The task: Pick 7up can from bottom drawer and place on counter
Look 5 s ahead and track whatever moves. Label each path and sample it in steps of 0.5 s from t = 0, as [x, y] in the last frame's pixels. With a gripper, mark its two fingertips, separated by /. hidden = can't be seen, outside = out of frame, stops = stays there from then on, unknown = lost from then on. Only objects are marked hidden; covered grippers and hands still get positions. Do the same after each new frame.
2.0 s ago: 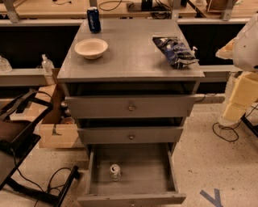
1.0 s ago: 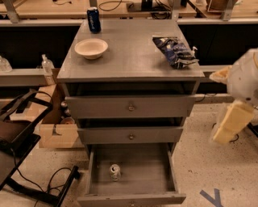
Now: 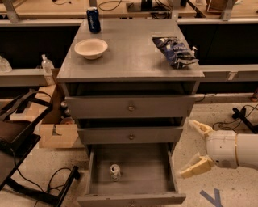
robot gripper: [189, 121]/[179, 175] [185, 124]/[171, 177] [181, 125]/[166, 176] [159, 127]/[144, 173] [140, 131]/[126, 171] [137, 133]/[123, 173] [133, 141]/[120, 179] [129, 146]/[119, 181] [126, 150]/[117, 184] [122, 151]/[116, 183] [117, 154]/[113, 185]

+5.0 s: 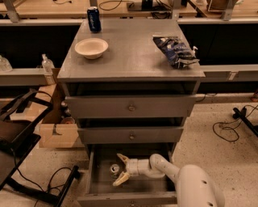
silver 7up can: [115, 172] [115, 172] [114, 174] [112, 177] [110, 177] [108, 178] [108, 178] [106, 177] [105, 171] [106, 162] [109, 153]
robot gripper: [117, 154]/[113, 185] [113, 158]/[110, 186] [109, 163]/[107, 182] [105, 166]/[104, 177] [103, 167]/[102, 176] [101, 167]/[101, 176] [101, 167]/[101, 176] [99, 166]/[99, 175] [98, 159]/[97, 168] [98, 147]/[96, 157] [100, 135]/[97, 145]

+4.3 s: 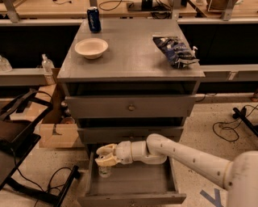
silver 7up can: [104, 166] [108, 156] [112, 146] [114, 139] [115, 133] [126, 104] [132, 70] [136, 36] [136, 25] [134, 20] [130, 13]
robot gripper: [97, 152]/[96, 161] [99, 139]/[96, 149] [102, 126]/[97, 137] [103, 118]/[98, 129] [104, 111]/[99, 120] [116, 80]/[111, 87] [123, 45]/[118, 49] [127, 10]/[122, 13] [127, 0]/[123, 2] [126, 0]/[122, 0] [124, 0]/[121, 0]

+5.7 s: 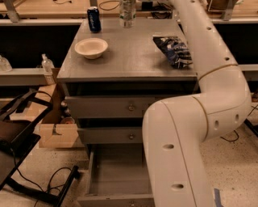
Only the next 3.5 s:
silver 7up can: [127, 11] [129, 16] [130, 22] [131, 28] [131, 31] [130, 32] [130, 34] [129, 35]
robot gripper: [122, 0]/[119, 0] [124, 1]/[121, 1] [125, 4]/[122, 5] [126, 10]/[123, 11] [126, 13]/[123, 14] [126, 13]/[122, 14] [128, 12]/[121, 15] [131, 10]/[113, 15]

